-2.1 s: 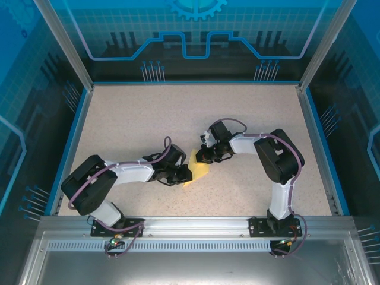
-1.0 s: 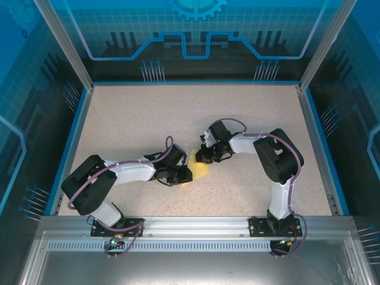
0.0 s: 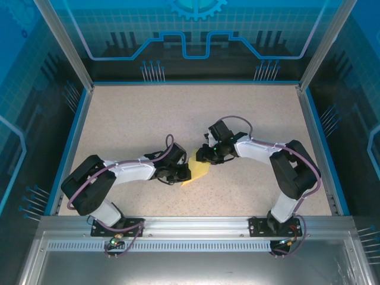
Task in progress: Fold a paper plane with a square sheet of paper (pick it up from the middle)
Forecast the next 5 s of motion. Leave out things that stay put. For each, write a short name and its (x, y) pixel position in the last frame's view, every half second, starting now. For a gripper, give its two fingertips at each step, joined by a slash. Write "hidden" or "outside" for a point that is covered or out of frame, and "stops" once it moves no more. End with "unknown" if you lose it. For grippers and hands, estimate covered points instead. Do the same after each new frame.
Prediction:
robot's right gripper: (197, 160)/(202, 161) (198, 163)/(204, 164) (197, 163)/(205, 165) (199, 164)/(206, 165) (199, 164)/(206, 165) (199, 164)/(207, 166) (198, 163)/(206, 164) (193, 161)/(194, 162) (189, 168)/(189, 168) stops

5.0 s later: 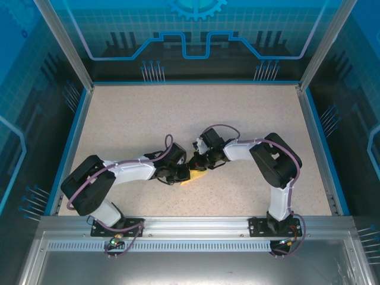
robot's left gripper: (188, 178)/(188, 178) (185, 180)/(185, 180) (182, 181)/(182, 181) (178, 182)/(178, 182) (182, 178)/(182, 178) (182, 179)/(182, 179) (180, 180)/(180, 180) (180, 180)/(180, 180) (180, 180)/(180, 180) (180, 181)/(180, 181) (182, 168)/(189, 166)
robot's right gripper: (190, 169)/(190, 169) (190, 169)/(190, 169) (190, 170)/(190, 170) (190, 170)/(190, 170) (190, 170)/(190, 170) (189, 169)/(189, 169) (188, 168)/(188, 168) (184, 175)/(184, 175) (192, 168)/(192, 168) (215, 149)/(215, 149) (208, 153)/(214, 157)

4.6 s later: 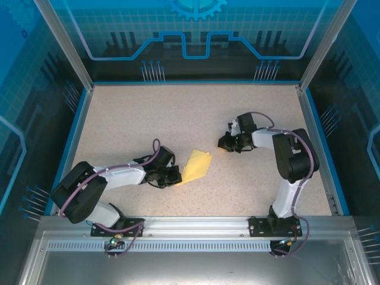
yellow folded paper: (196, 166) (195, 166) (195, 167) (194, 167) (192, 167) (192, 167) (192, 167) (194, 152) (196, 135) (193, 131) (183, 135)
robot's left gripper: (179, 181)/(179, 181) (184, 167)/(189, 165) (186, 168)/(187, 168) (185, 169)/(186, 168) (181, 166)/(184, 164) (180, 165)/(183, 163) (179, 164)/(182, 162) (172, 164)/(183, 157) (183, 150)/(194, 141) (193, 142)/(197, 137) (195, 141)/(195, 141)
robot's right gripper: (217, 146)/(218, 147) (206, 159)/(212, 163) (200, 162)/(205, 166) (196, 161)/(200, 164) (191, 158)/(194, 160) (191, 158)/(194, 160) (190, 159)/(193, 161) (191, 155)/(192, 155) (199, 125)/(199, 125) (198, 124)/(198, 124) (198, 129)/(199, 131)

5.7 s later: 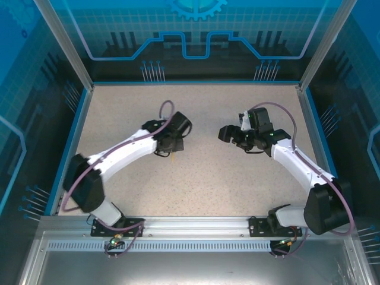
yellow folded paper: (169, 141) (180, 150) (181, 154) (181, 154) (187, 158) (191, 161) stops
robot's left gripper: (171, 146)/(172, 145) (178, 155)/(185, 156) (173, 143)/(189, 137) (147, 153)/(164, 143) (147, 154)/(165, 144) (157, 162)/(172, 152) (170, 169)/(181, 160) (178, 171)/(185, 165) (183, 170)/(187, 166) (189, 164)/(190, 163) (190, 163)/(190, 163)
robot's right gripper: (220, 136)/(232, 141) (226, 146)/(240, 152) (212, 155)/(223, 157) (176, 159)/(182, 159) (182, 169)/(187, 167) (192, 163)/(197, 162) (194, 163)/(198, 164) (197, 163)/(200, 164) (198, 162)/(201, 164) (198, 161)/(203, 163) (194, 166)/(204, 161)

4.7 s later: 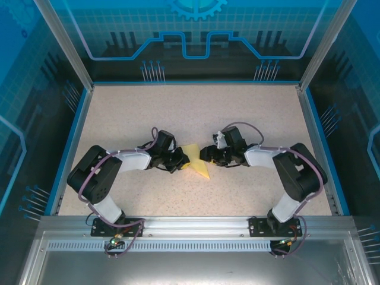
robot's left gripper: (189, 164)/(189, 164) (191, 161)/(191, 161) (190, 162)/(190, 162) (190, 162)/(190, 162) (167, 150)/(173, 143) (173, 164)/(176, 160) (181, 163)/(183, 161) (184, 165)/(185, 163) (186, 165)/(186, 164) stops
robot's right gripper: (199, 157)/(207, 160) (196, 173)/(205, 165) (195, 171)/(199, 164) (193, 165)/(195, 163) (194, 166)/(194, 166) (192, 164)/(192, 164) stops

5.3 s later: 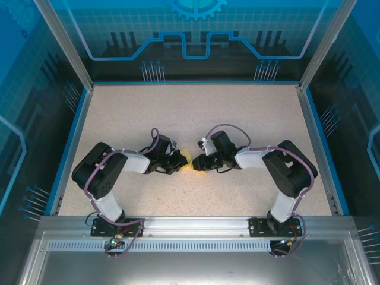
robot's right gripper: (192, 167)/(194, 167) (198, 171)/(199, 171) (198, 173)/(200, 173) (199, 172)/(200, 172) (199, 173)/(200, 173) (198, 174)/(201, 174) (199, 172)/(202, 172) (200, 174)/(201, 174) (198, 177)/(199, 177) stops

